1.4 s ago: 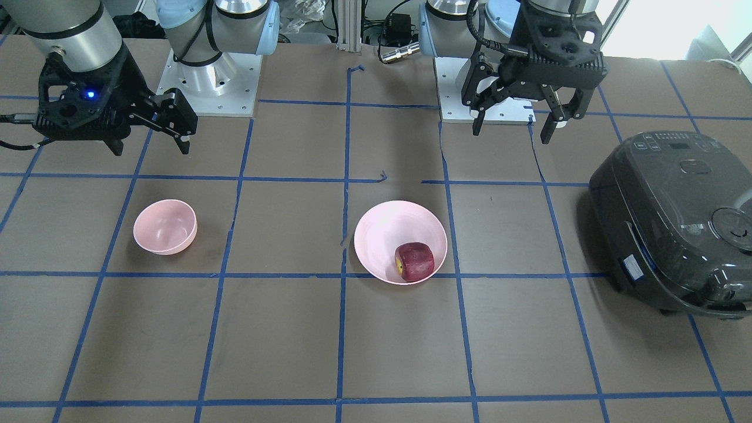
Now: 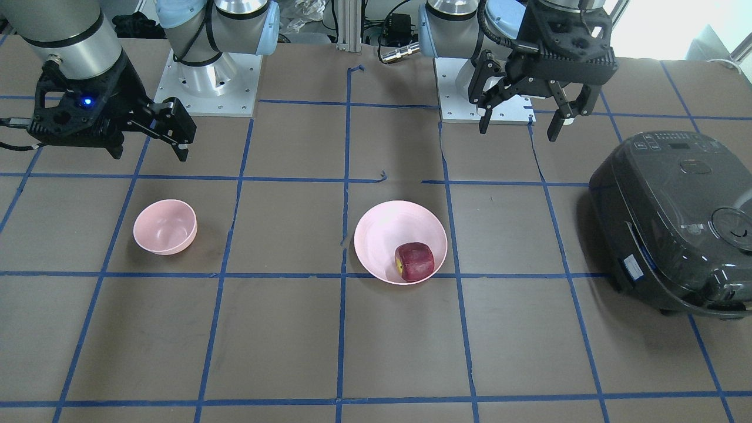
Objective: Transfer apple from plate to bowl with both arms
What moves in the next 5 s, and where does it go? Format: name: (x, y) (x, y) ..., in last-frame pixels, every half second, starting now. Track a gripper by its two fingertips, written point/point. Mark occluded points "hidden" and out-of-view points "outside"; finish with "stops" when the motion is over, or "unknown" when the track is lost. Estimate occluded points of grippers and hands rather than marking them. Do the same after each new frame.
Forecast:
red apple: (414, 261) (414, 261) (414, 261) (414, 261) (414, 261) (414, 261) (414, 261) (414, 261) (416, 263) (416, 264) (378, 251)
small pink bowl: (165, 227) (165, 227) (165, 227) (165, 227) (165, 227) (165, 227) (165, 227) (173, 227) (197, 228) (221, 229) (251, 229)
robot's left gripper: (547, 138)/(485, 132) (550, 139)/(487, 133) (564, 142)/(501, 138) (562, 146)/(500, 142) (532, 162)/(476, 161) (470, 200)/(421, 204) (449, 236)/(408, 249) (437, 257)/(401, 273) (433, 262)/(398, 276) (428, 263)/(400, 274) (409, 258)/(381, 268)
robot's right gripper: (183, 157)/(123, 155) (179, 156)/(119, 153) (166, 157)/(104, 150) (166, 157)/(106, 147) (152, 173)/(94, 161) (116, 202)/(64, 195) (150, 225)/(106, 221) (167, 224)/(134, 222) (161, 228)/(158, 228) (204, 228)/(202, 228) (257, 227)/(255, 227)

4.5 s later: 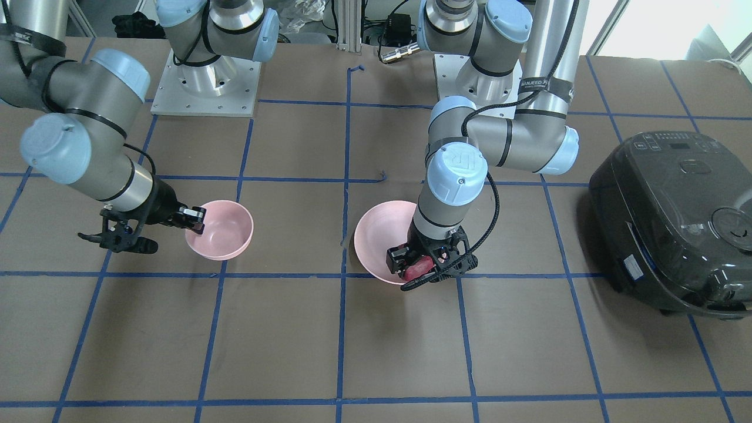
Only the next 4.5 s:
red apple: (417, 264) (379, 251) (342, 238) (305, 220) (278, 210) (281, 220) stops
small pink bowl: (220, 229) (250, 229) (281, 228) stops
robot's left gripper: (428, 263)/(401, 274) (410, 258)/(382, 269) (355, 235)/(329, 250) (302, 205)/(277, 221) (290, 206)/(265, 222) (295, 216)/(272, 233) (297, 213)/(264, 234) (284, 182)/(242, 201) (312, 112)/(263, 122) (403, 111)/(348, 113)
robot's right gripper: (202, 229)/(200, 228) (256, 227)/(254, 227) (268, 229)/(255, 229) (245, 236)/(205, 232) (169, 233)/(122, 231) (151, 225)/(102, 222) (142, 213)/(90, 209) (117, 184)/(58, 176) (146, 160)/(83, 156) (205, 152)/(144, 153)

